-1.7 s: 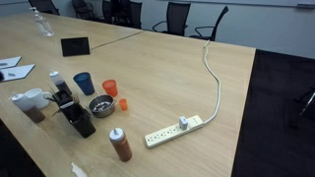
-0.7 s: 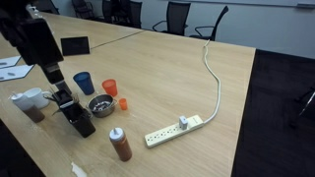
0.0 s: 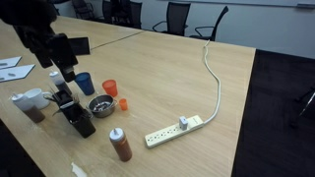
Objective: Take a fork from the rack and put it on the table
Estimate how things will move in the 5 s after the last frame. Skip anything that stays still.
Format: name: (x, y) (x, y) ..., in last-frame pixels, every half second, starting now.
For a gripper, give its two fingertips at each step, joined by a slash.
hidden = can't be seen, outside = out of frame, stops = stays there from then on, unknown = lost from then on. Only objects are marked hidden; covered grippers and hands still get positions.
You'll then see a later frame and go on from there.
metal fork: (81, 110) (81, 110) (81, 110) (81, 110) (81, 110) (81, 110) (81, 110) (82, 109) (83, 108) (84, 105) (86, 95)
black cutlery rack: (76, 114) (76, 114) (76, 114) (76, 114) (76, 114) (76, 114) (76, 114) (77, 114) (78, 113) (79, 112) (84, 109)
small steel pot: (102, 106) (102, 106) (102, 106) (102, 106) (102, 106) (102, 106) (102, 106) (102, 106) (103, 105) (104, 105) (108, 102)
gripper: (72, 79)/(50, 67) (78, 88)/(58, 75) (86, 95)/(66, 85) (85, 100)/(65, 92) (84, 103)/(63, 95) (87, 105)/(66, 98) (88, 105)/(68, 99) (84, 105)/(73, 101) (80, 102)/(79, 102) (85, 96)/(84, 96) (89, 87)/(88, 87)

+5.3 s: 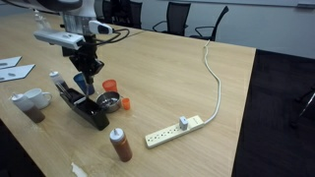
metal fork: (87, 90) (89, 76) (73, 59) (52, 60) (44, 82) (40, 102) (52, 114) hidden hidden hidden hidden
gripper: (91, 83)/(90, 83) (93, 70)/(92, 70) (85, 55)/(85, 55) (40, 53)/(39, 52) (4, 82)/(3, 81) (40, 105)/(39, 105) (50, 118)/(49, 118) (45, 125)/(45, 125) (37, 127)/(37, 127) (37, 126)/(37, 125) (40, 136)/(39, 135)

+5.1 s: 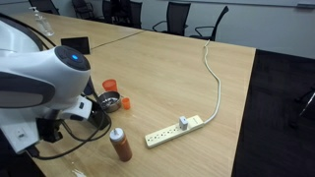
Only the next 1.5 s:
gripper: (42, 138)/(41, 137) (61, 133)/(60, 132) (67, 135)/(62, 127) (68, 136)/(61, 126)

